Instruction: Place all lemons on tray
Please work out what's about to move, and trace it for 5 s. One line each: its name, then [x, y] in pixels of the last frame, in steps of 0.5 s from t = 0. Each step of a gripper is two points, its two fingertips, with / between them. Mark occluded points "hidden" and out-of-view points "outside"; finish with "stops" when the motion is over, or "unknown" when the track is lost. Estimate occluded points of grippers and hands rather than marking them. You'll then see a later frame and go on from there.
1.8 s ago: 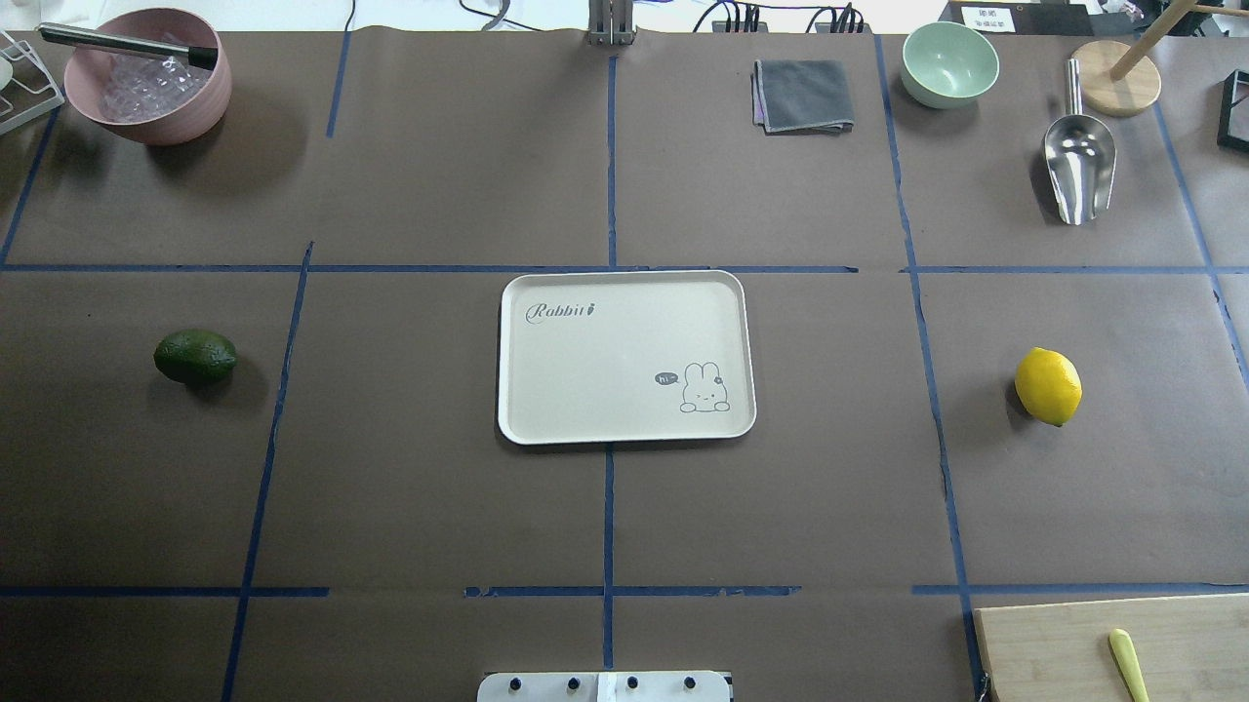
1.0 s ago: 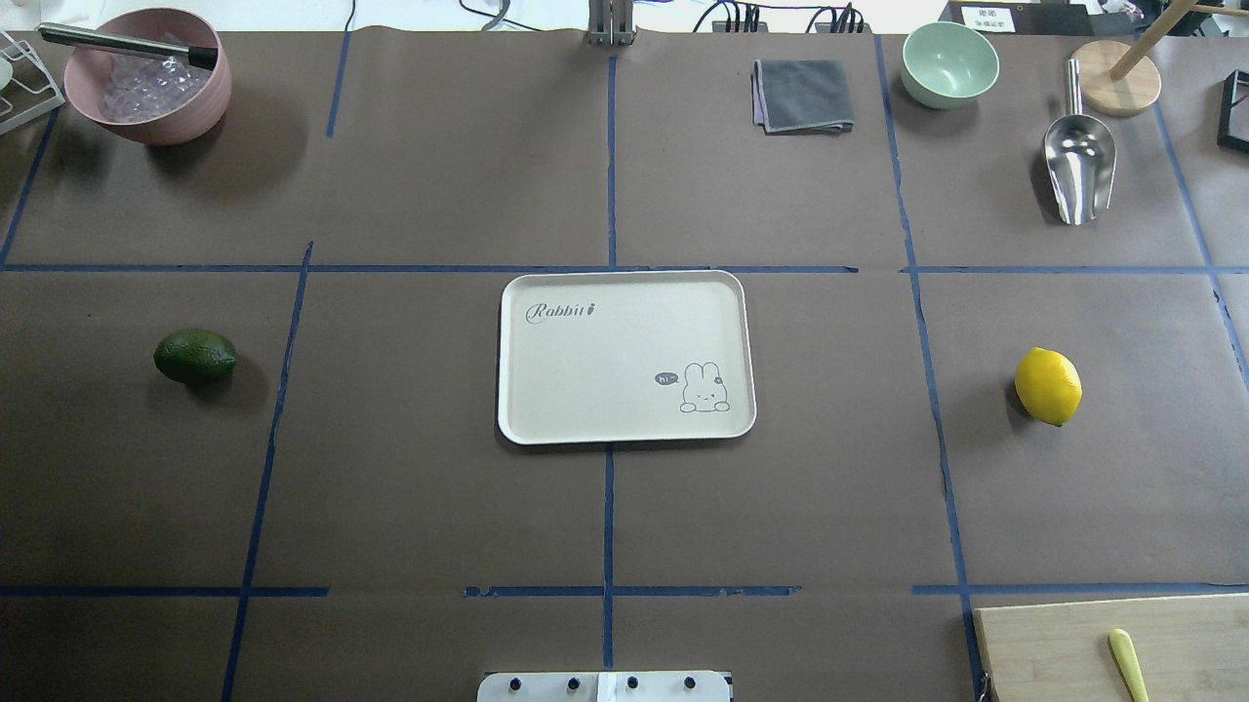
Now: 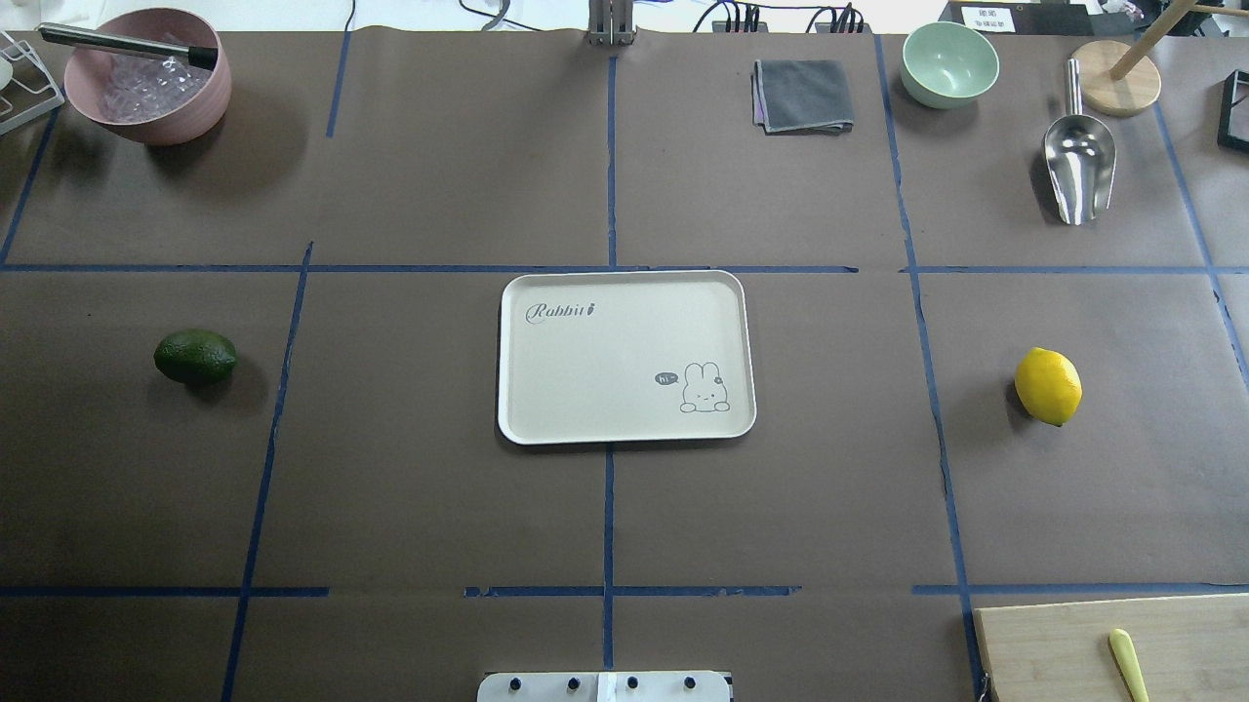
yellow lemon: [1048, 386] [1048, 386] [1048, 386] [1048, 386] [1048, 386] [1048, 386] [1048, 386] [1048, 386] [1048, 386] [1048, 386] [1010, 365]
robot's right gripper: outside outside outside outside [1143, 304]/[1216, 297] [1043, 345]/[1114, 340] [1021, 371]/[1091, 361] [1020, 387]/[1090, 376] [1015, 396]/[1084, 385] [1013, 398]/[1078, 388] [994, 383]/[1043, 375]

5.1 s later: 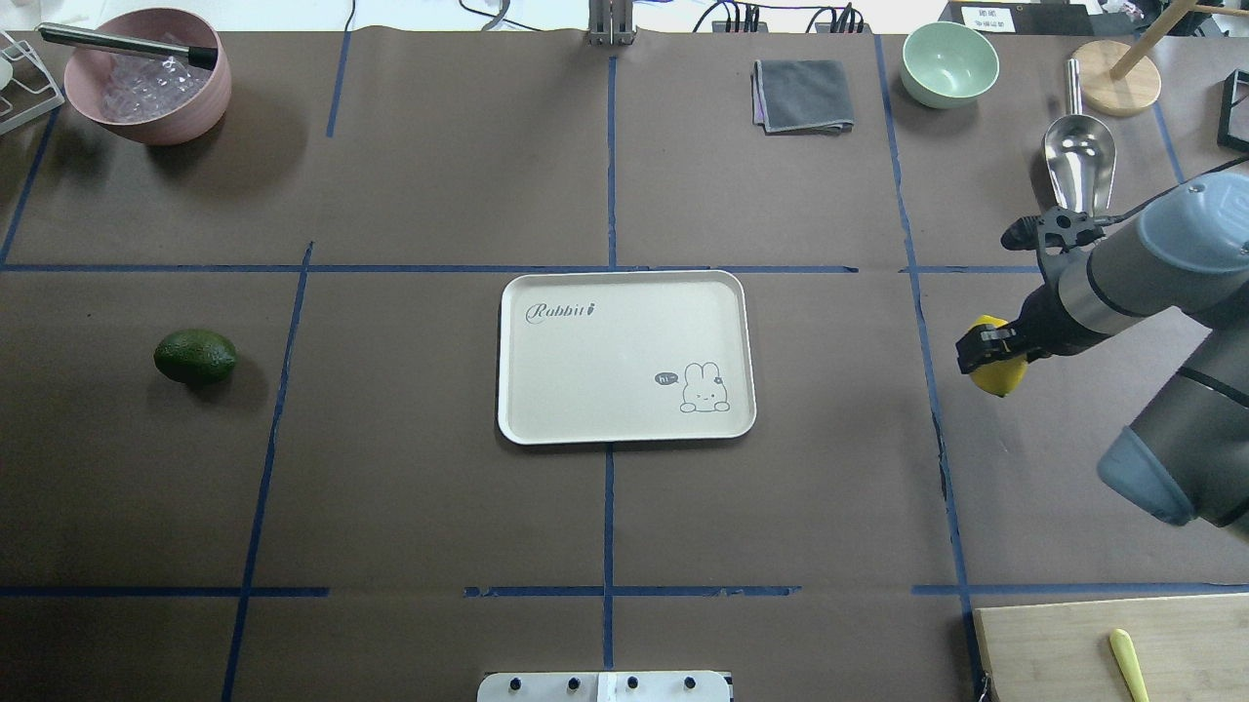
yellow lemon: [995, 357] [861, 346] [727, 336] [693, 337] stops
robot's left gripper: outside outside outside outside outside outside outside outside [7, 353]/[85, 325] [105, 355]/[175, 306] [152, 365]/[204, 304]
robot's right gripper: [958, 365]/[1007, 360] [769, 335]/[819, 341] [674, 326]/[723, 337] [667, 335]/[716, 346] [664, 342]/[715, 353] [659, 337]/[727, 352] [729, 292]/[802, 313] [931, 279]/[1006, 290] [1020, 292]/[1095, 293] [1032, 297]/[1107, 298] [1033, 295]/[1109, 296]

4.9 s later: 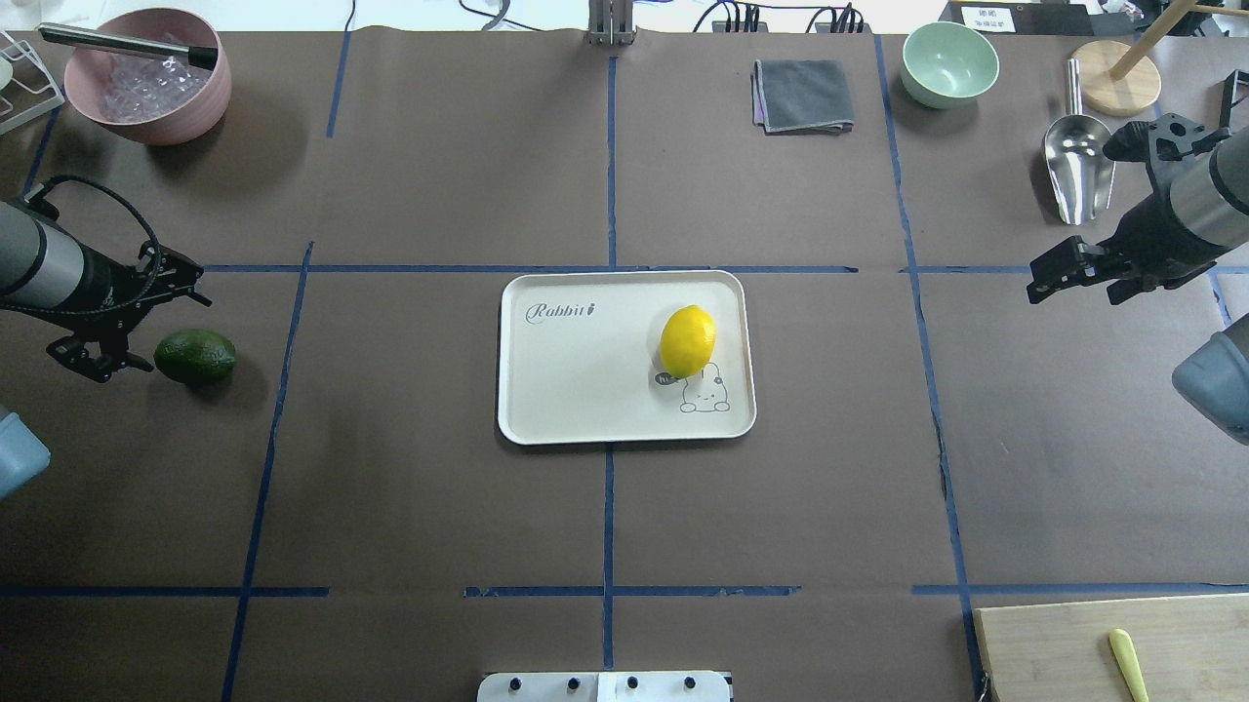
dark green lemon: [195, 357] [195, 357] [195, 357] [195, 357] [195, 357] [195, 357] [195, 357] [197, 357] [217, 342] [316, 325] [438, 317]
robot's left gripper: [147, 363]/[202, 304] [165, 378]/[210, 315] [176, 386]/[219, 324] [169, 391]/[211, 328] [171, 391]/[212, 329] [167, 392]/[208, 330] [173, 388]/[214, 327] [178, 384]/[215, 330] [193, 371]/[228, 326] [296, 328]/[344, 294] [414, 320]/[469, 311]
robot's right gripper: [1033, 296]/[1108, 297] [1037, 290]/[1113, 290] [1042, 284]/[1119, 282] [1046, 278]/[1124, 275] [1046, 274]/[1125, 271] [1046, 273]/[1125, 270] [1046, 274]/[1126, 271] [1047, 274]/[1126, 271] [1045, 273]/[1124, 270] [1048, 278]/[1127, 273] [1057, 287]/[1136, 281]

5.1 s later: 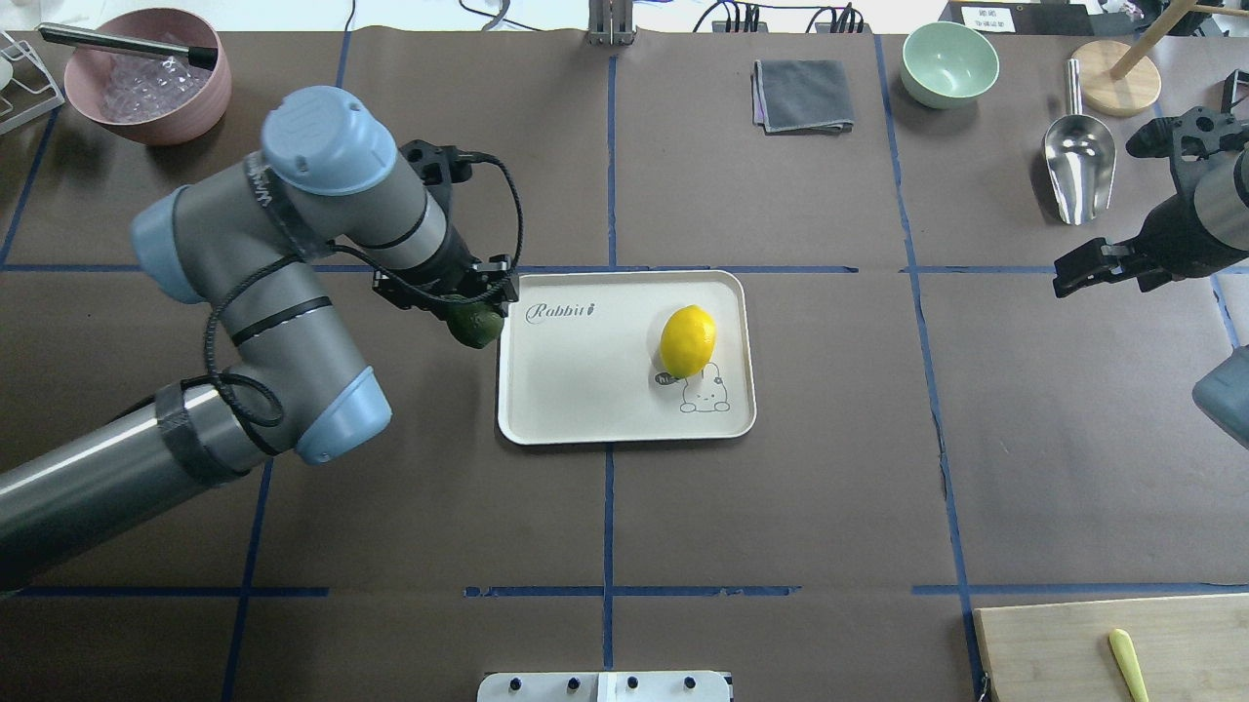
dark green lemon: [470, 316] [540, 342] [558, 349] [569, 353] stops
robot's left gripper: [443, 316]/[497, 312] [518, 339]/[571, 343] [544, 343]/[596, 347] [545, 350]/[596, 355] [538, 349]/[602, 354] [477, 313]/[548, 318] [266, 284]/[334, 304] outside/[29, 264] outside outside outside
robot's right gripper: [1060, 289]/[1139, 284] [1061, 293]/[1140, 288] [1064, 296]/[1143, 290] [1064, 296]/[1143, 291] [1063, 296]/[1143, 290] [1075, 298]/[1155, 292] [1149, 302]/[1227, 295] [1190, 305]/outside [1228, 302]/outside outside outside

